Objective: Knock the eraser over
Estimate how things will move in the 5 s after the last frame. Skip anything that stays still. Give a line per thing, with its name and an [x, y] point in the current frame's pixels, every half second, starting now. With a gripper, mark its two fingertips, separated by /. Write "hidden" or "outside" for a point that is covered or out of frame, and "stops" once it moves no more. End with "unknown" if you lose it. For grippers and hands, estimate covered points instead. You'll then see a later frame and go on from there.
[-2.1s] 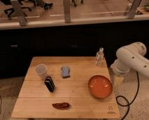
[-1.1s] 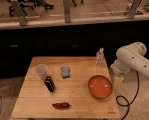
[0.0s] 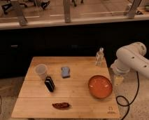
robot's right gripper: [114, 87]/[110, 70] [109, 87]/[104, 71] [106, 88]/[100, 71] [102, 88]/[96, 72] [96, 88]/[89, 72] [92, 88]/[86, 72] [88, 88]/[81, 73] [85, 88]/[77, 73] [81, 88]/[73, 74] [79, 88]/[71, 74] [78, 88]/[69, 74]

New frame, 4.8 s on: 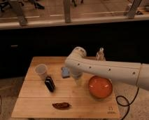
robot's right gripper: [78, 88]/[70, 74] [78, 88]/[69, 74] [77, 88]/[68, 74] [77, 88]/[68, 74] [77, 87]/[68, 76] [74, 85]/[70, 80] [70, 84]/[69, 83] [68, 85]/[67, 84] [67, 86]/[66, 85] [65, 88]/[64, 87] [62, 89]/[61, 89]

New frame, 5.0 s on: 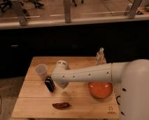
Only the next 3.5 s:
black eraser: [50, 84] [50, 84] [50, 84] [49, 85] [44, 86] [41, 87] stops
robot's right gripper: [62, 89]/[61, 89] [60, 90]/[59, 89] [57, 92]/[56, 91] [54, 92]/[53, 91] [53, 91]/[52, 90] [53, 90]/[52, 89] [52, 90]/[50, 90] [51, 91]/[50, 90]

